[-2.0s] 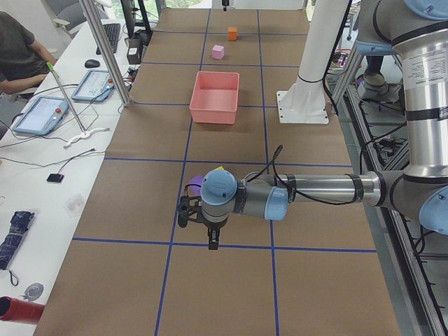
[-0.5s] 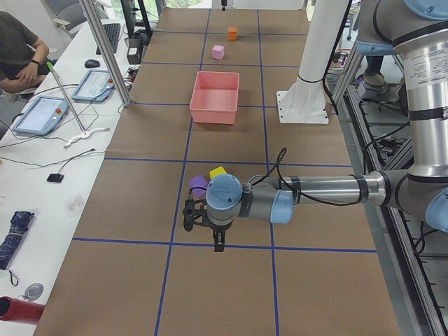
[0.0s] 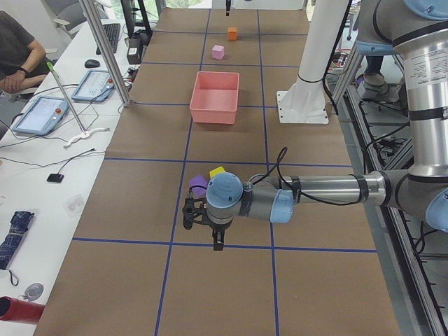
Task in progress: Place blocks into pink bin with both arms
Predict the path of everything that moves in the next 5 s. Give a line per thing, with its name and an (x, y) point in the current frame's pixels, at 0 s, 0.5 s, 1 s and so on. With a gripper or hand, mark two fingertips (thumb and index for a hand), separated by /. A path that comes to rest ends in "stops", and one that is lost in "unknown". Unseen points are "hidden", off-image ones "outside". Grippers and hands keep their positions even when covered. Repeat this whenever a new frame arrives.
orange block: (232, 34) (232, 34) (232, 34) (232, 34) (232, 34) (232, 34) (230, 33) (227, 32) (221, 41) (212, 56) (214, 69)
human hand on the right: (4, 82)/(6, 90) (6, 80)/(7, 87) (7, 79)/(9, 85) stops
robot's left gripper: (217, 244)/(218, 218) (215, 243)/(217, 217) (214, 243)/(216, 217) (214, 242)/(216, 217) (215, 243)/(217, 217) (215, 243)/(218, 217) (215, 242)/(218, 217) (214, 240)/(217, 215) (212, 230)/(214, 205) (205, 210)/(207, 188) (201, 205)/(203, 183)
robot's right gripper: (228, 16)/(229, 11) (232, 25)/(231, 20) (233, 30)/(231, 24) (233, 32)/(232, 26) (232, 33)/(232, 28) (233, 33)/(233, 28) (234, 35)/(233, 30) (231, 35)/(231, 31) (216, 31)/(217, 28) (207, 52)/(210, 49) (213, 76)/(217, 73)

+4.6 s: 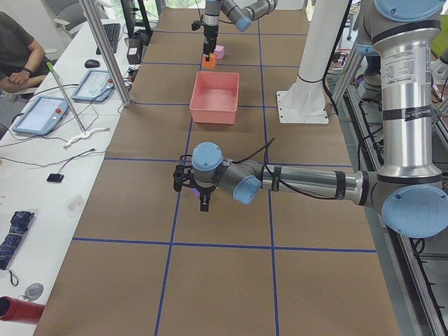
orange block: (209, 61) (216, 73) (221, 84) (221, 88) (221, 92) (221, 92) (221, 92) hidden hidden hidden (221, 92)
yellow block: hidden hidden (218, 178) (218, 178) (218, 178) (218, 178) (218, 178) (215, 147) (213, 106) (219, 98) (221, 96)
robot's left gripper: (204, 207)/(206, 185) (200, 202)/(202, 181) (206, 186)/(203, 167) (217, 175)/(210, 159) (220, 179)/(213, 164) (223, 183)/(216, 168) (223, 182)/(217, 170) (219, 155)/(214, 147) (217, 106)/(212, 99) (226, 93)/(221, 87) (224, 99)/(220, 93)
robot's right gripper: (208, 63)/(212, 60) (215, 80)/(219, 76) (221, 87)/(224, 83) (220, 87)/(225, 80) (217, 84)/(222, 78) (210, 77)/(217, 71) (204, 64)/(211, 59) (202, 56)/(209, 52) (206, 50)/(210, 44) (209, 46)/(212, 39) (211, 47)/(214, 40)

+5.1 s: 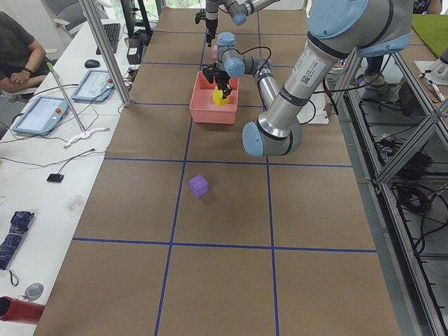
yellow block: (221, 97) (222, 100) (222, 104) (223, 106) (223, 106) (223, 106) (223, 106) (223, 106) hidden hidden (223, 106)
pink block: (218, 52) (218, 52) (218, 52) (218, 52) (218, 52) (212, 48) hidden hidden hidden hidden (211, 101)
robot's left gripper: (224, 99)/(220, 93) (226, 101)/(221, 95) (227, 101)/(220, 90) (227, 100)/(220, 90) (227, 97)/(220, 87) (229, 100)/(223, 87) (218, 124)/(217, 110) (208, 142)/(209, 127) (200, 152)/(203, 138) (193, 170)/(197, 156) (195, 180)/(192, 165)
robot's right gripper: (211, 48)/(214, 40) (214, 50)/(218, 43) (215, 52)/(219, 45) (216, 54)/(220, 47) (218, 56)/(221, 51) (213, 49)/(216, 45) (208, 57)/(213, 54) (213, 81)/(218, 77) (208, 90)/(213, 86) (205, 91)/(210, 87) (202, 85)/(210, 80)

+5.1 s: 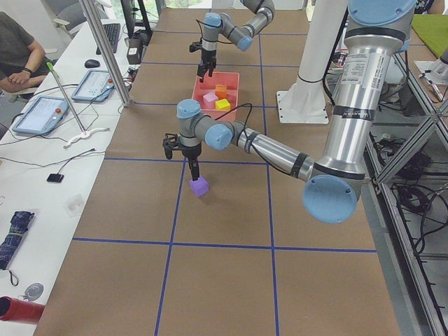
purple block: (199, 186) (199, 186) (199, 186) (199, 186) (199, 186) (199, 186) (199, 186) (201, 160) (203, 126) (204, 91) (214, 89)
robot's left gripper: (195, 180)/(191, 165) (194, 189)/(187, 174) (200, 189)/(192, 174) (201, 190)/(193, 175) (201, 189)/(193, 175) (202, 191)/(195, 177) (206, 193)/(199, 179) (205, 189)/(200, 180) (199, 150)/(194, 141) (210, 96)/(204, 88) (231, 89)/(226, 83)
robot's right gripper: (202, 83)/(210, 78) (202, 66)/(210, 61) (202, 64)/(210, 60) (202, 64)/(210, 60) (202, 65)/(210, 60) (202, 64)/(210, 60) (202, 64)/(210, 60) (201, 63)/(209, 58) (203, 55)/(209, 50) (205, 48)/(210, 42) (206, 46)/(210, 40)

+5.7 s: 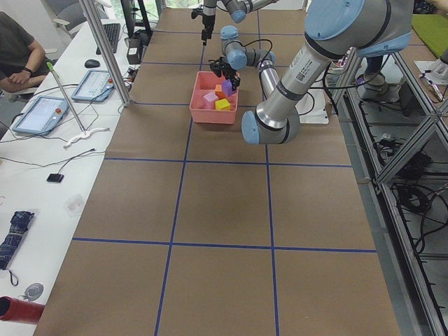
purple block: (229, 87) hidden hidden hidden hidden hidden (229, 99) stops
human hand on the right: (8, 78)/(11, 83) outside outside outside outside outside (51, 61)/(53, 66) (51, 63)/(53, 67) (50, 64)/(53, 67) (50, 63)/(53, 66) (49, 60)/(52, 64)
robot's left gripper: (234, 91)/(229, 85) (235, 91)/(227, 82) (222, 96)/(215, 85) (206, 140)/(206, 124) (178, 199)/(186, 179) (177, 242)/(187, 218) (179, 240)/(186, 215) (183, 240)/(189, 215) (192, 241)/(197, 216) stops
robot's right gripper: (206, 47)/(210, 40) (206, 47)/(210, 40) (206, 39)/(210, 33) (210, 22)/(212, 16) (215, 13)/(216, 7) (218, 11)/(219, 6) (218, 11)/(219, 5) (214, 9)/(215, 4) stops

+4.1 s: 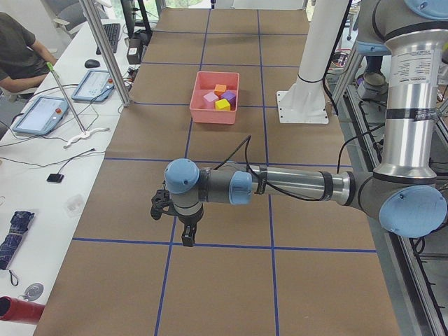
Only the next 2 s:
human hand on the left: outside outside outside (37, 53)/(47, 53) (28, 46)/(38, 45)
human hand on the right: (50, 64)/(53, 67) (49, 62)/(53, 66) (48, 60)/(52, 64) (44, 55)/(48, 60) (32, 45)/(36, 50)

